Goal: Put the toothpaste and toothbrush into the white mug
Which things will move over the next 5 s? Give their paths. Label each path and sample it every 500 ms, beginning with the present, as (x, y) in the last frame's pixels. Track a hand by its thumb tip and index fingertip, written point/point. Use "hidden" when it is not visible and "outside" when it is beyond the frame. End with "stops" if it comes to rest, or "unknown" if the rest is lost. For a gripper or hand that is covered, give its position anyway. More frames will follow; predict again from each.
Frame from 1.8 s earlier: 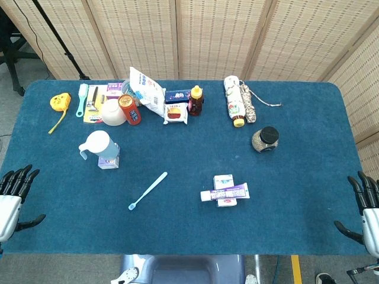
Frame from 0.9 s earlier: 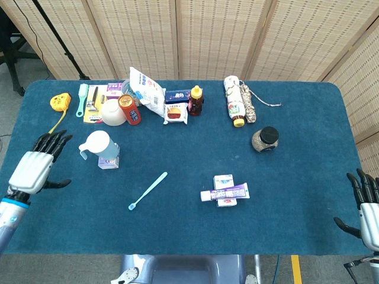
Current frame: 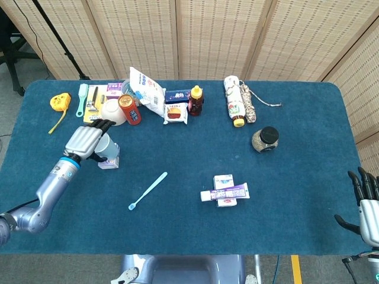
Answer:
white mug: (101, 146) (103, 143) (137, 144) (164, 145) (166, 149) stops
left robot hand: (107, 159)/(116, 122) (110, 153)/(115, 132) (142, 154)/(149, 134) (168, 156)/(178, 135) (170, 159)/(184, 129) (160, 164)/(175, 126) (102, 166)/(107, 121) (52, 189)/(44, 142) (49, 192)/(40, 145) stops
right robot hand: (335, 215)/(348, 172) (336, 215)/(350, 171) (338, 214)/(353, 171) (340, 214)/(355, 170) (340, 214)/(356, 170) (338, 216)/(352, 171) (331, 212)/(340, 168) (300, 209)/(297, 165) (264, 211)/(252, 176) (238, 209)/(223, 183) (230, 204)/(221, 185)

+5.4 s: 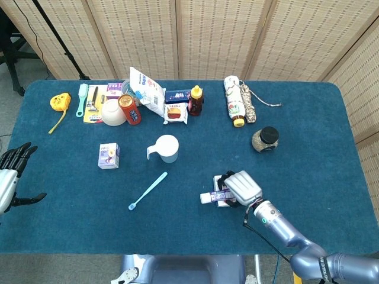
purple toothpaste tube: (224, 195) (221, 189) (214, 172) (198, 152) (173, 134) (159, 127) (154, 129) (155, 131) (158, 135) (159, 137) (161, 138)
left robot hand: (46, 193)/(37, 146) (46, 194)/(37, 147) (47, 195)/(39, 147) (48, 195)/(41, 148) (50, 196)/(43, 149) (50, 195)/(43, 148) (50, 193)/(43, 147) (51, 194)/(45, 148) stops
right robot hand: (226, 201)/(220, 189) (223, 194)/(218, 183) (216, 178)/(214, 167) (200, 158)/(201, 146) (174, 141)/(178, 128) (159, 137)/(163, 123) (153, 137)/(158, 125) (154, 139)/(158, 128) (157, 142)/(161, 131) (158, 143)/(161, 131) (161, 140)/(162, 127)

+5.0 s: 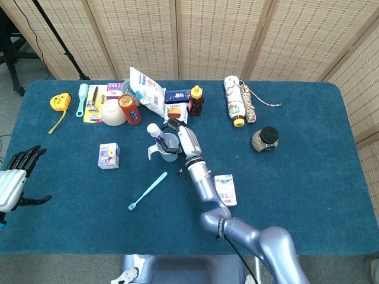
left robot hand: (52, 196)/(46, 149) (53, 198)/(47, 150) (55, 199)/(52, 152) (65, 202)/(66, 156) (78, 200)/(90, 160) (89, 197)/(105, 163) (106, 193)/(124, 175) (126, 191)/(144, 187) (144, 195)/(162, 193) (151, 197)/(170, 195) (160, 198)/(180, 198)
right robot hand: (161, 140)/(162, 127) (165, 137)/(160, 122) (180, 134)/(173, 112) (238, 153)/(232, 114) (294, 178)/(297, 134) (319, 200)/(329, 158) (320, 203)/(331, 161) stops

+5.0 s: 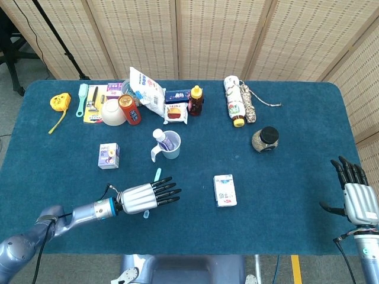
light blue toothbrush: (153, 193) (155, 194) (155, 194) (155, 194) (155, 194) (155, 194) (156, 194) (159, 192) (165, 187) (172, 158) (178, 141)
left robot hand: (160, 198)/(180, 198) (162, 200)/(183, 198) (160, 200)/(175, 200) (157, 197)/(170, 197) (155, 196)/(167, 195) (154, 196)/(164, 195) (154, 196)/(163, 195) (158, 194)/(165, 193) (163, 192)/(169, 189) (172, 167)/(177, 162) (181, 149)/(185, 142)
right robot hand: (320, 202)/(331, 160) (319, 203)/(330, 161) (317, 203)/(328, 161) (317, 204)/(327, 162) (317, 204)/(327, 162) (317, 204)/(327, 162) (316, 204)/(327, 162) (315, 205)/(325, 162) (314, 206)/(323, 163) stops

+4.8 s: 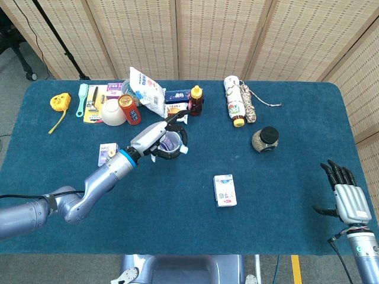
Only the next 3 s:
light blue toothbrush: (178, 141) (178, 140) (175, 142) (174, 144) (171, 145) (163, 148) (162, 148)
left robot hand: (179, 151)/(185, 145) (184, 144)/(187, 137) (180, 144)/(181, 137) (179, 144)/(180, 138) (178, 142)/(183, 132) (165, 138)/(173, 114) (148, 137)/(155, 97)
right robot hand: (313, 206)/(320, 164) (313, 206)/(320, 164) (313, 206)/(320, 164) (313, 206)/(321, 164) (313, 205)/(321, 164) (316, 204)/(325, 162) (321, 202)/(330, 160)

